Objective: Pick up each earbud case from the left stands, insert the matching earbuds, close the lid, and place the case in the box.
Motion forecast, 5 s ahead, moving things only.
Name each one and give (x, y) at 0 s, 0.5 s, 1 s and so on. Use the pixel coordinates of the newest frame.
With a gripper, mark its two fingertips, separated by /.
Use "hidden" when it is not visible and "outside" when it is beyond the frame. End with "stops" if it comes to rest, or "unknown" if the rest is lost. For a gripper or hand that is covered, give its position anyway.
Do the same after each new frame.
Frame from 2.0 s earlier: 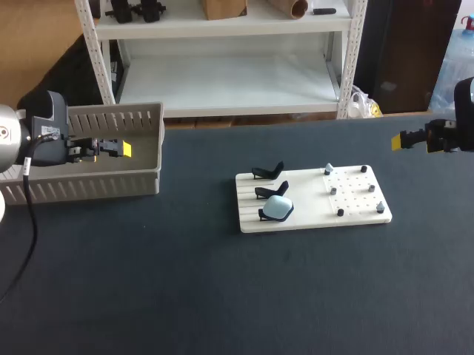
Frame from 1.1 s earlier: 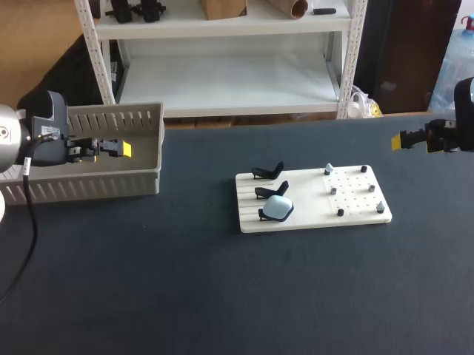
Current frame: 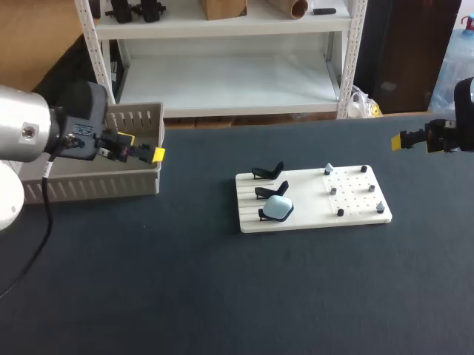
robot's left gripper: (134, 142)/(162, 155) (165, 136)/(179, 162) (204, 151)/(211, 179) (232, 165)/(235, 196) (249, 183)/(250, 211) (255, 194)/(255, 212) (263, 198)/(263, 219) (269, 197)/(268, 217) (270, 197)/(270, 214) (273, 198)/(273, 214) (274, 200)/(273, 215)

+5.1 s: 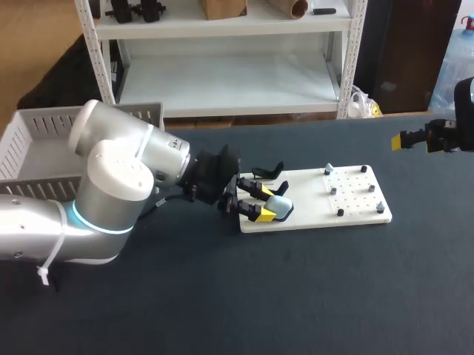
light blue earbud case: (278, 207) (278, 207) (277, 198) (279, 186) (282, 172) (284, 169) (291, 169) (301, 170) stops
robot's left gripper: (274, 200)/(274, 215) (275, 199)/(274, 214) (274, 201)/(274, 209) (272, 176)/(272, 184) (281, 170)/(281, 178) (280, 170)/(281, 179) (295, 173)/(295, 183) (298, 170)/(299, 179) stops
robot's right gripper: (395, 145)/(428, 148) (395, 145)/(428, 148) (395, 145)/(428, 148) (395, 145)/(428, 148) (395, 145)/(428, 148) (395, 145)/(428, 148) (397, 143)/(429, 145) (389, 169)/(418, 159) (366, 183)/(394, 169) (340, 189)/(369, 176) (321, 186)/(350, 176)

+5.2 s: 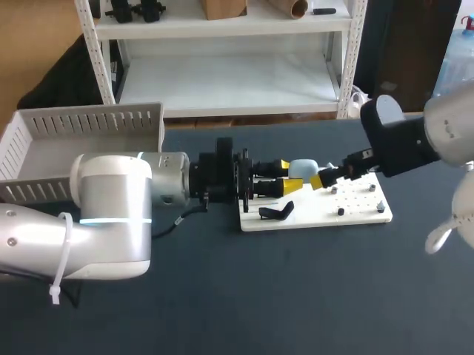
light blue earbud case: (303, 172) (303, 172) (303, 172) (303, 171) (303, 169) (295, 172) (289, 174) stops
robot's left gripper: (301, 172)/(302, 181) (301, 172)/(302, 181) (301, 172)/(302, 181) (301, 171)/(302, 180) (301, 171)/(302, 181) (293, 175)/(294, 184) (286, 178)/(287, 187) stops
robot's right gripper: (315, 184)/(344, 175) (307, 183)/(336, 175) (307, 181)/(336, 174) (306, 177)/(336, 170) (306, 160)/(336, 154) (350, 158)/(379, 143) (379, 194)/(410, 175) (379, 207)/(399, 193) (377, 208)/(398, 195) (375, 209)/(394, 198) (377, 209)/(393, 200)

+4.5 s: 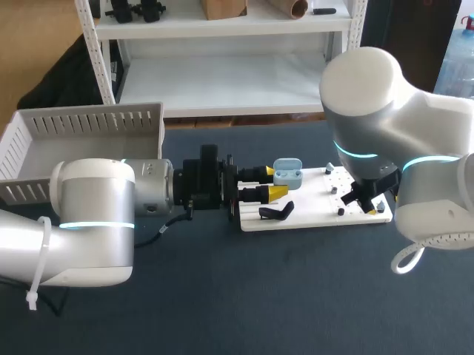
light blue earbud: (381, 206) (381, 206) (381, 206) (381, 206) (383, 202) (383, 190) (364, 181) (351, 178) (342, 171) (334, 167) (332, 166)
robot's right gripper: (375, 209)/(394, 198) (377, 209)/(393, 200) (379, 208)/(392, 202) (380, 209)/(391, 204) (382, 207)/(389, 203) (385, 193)/(393, 190) (359, 182)/(368, 177) (346, 180)/(355, 175) (335, 166)/(346, 164) (329, 167)/(339, 165) (327, 167)/(337, 167)

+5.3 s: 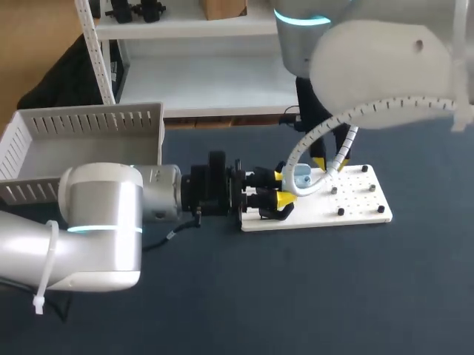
light blue earbud: (331, 166) (321, 164) (312, 166) (307, 169) (305, 172) (305, 172) (307, 174) (306, 177) (305, 180) (304, 182) (303, 187)
robot's right gripper: (329, 167)/(339, 168) (321, 168)/(331, 168) (311, 168)/(321, 169) (306, 171)/(316, 171) (305, 174)/(314, 175) (305, 175)/(314, 175) (307, 177)/(316, 177) (300, 178)/(316, 179) (299, 158)/(320, 160) (330, 127)/(352, 131) (327, 144)/(348, 148)

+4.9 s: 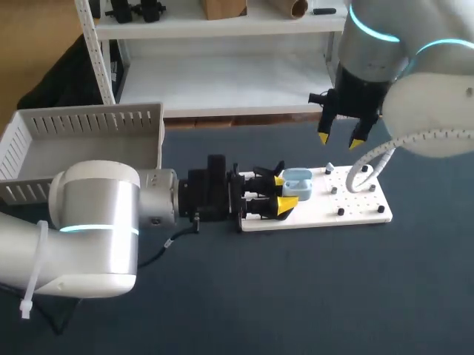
light blue earbud case: (297, 185) (291, 200) (284, 205) stops
light blue earbud: (304, 184) (298, 200) (291, 205) stops
light blue earbud: (330, 167) (330, 167) (330, 167) (330, 167) (330, 167) (330, 167) (330, 167) (330, 167) (330, 167) (347, 153) (356, 145)
robot's left gripper: (295, 188)/(296, 198) (289, 203)/(291, 213) (282, 207)/(284, 217) stops
robot's right gripper: (328, 141)/(351, 145) (322, 153)/(340, 156) (321, 165)/(340, 168) (324, 167)/(341, 170) (324, 165)/(339, 169) (326, 167)/(339, 171) (326, 168)/(338, 172) (326, 168)/(337, 172) (329, 167)/(335, 169) (341, 155)/(348, 157) (353, 145)/(361, 146)

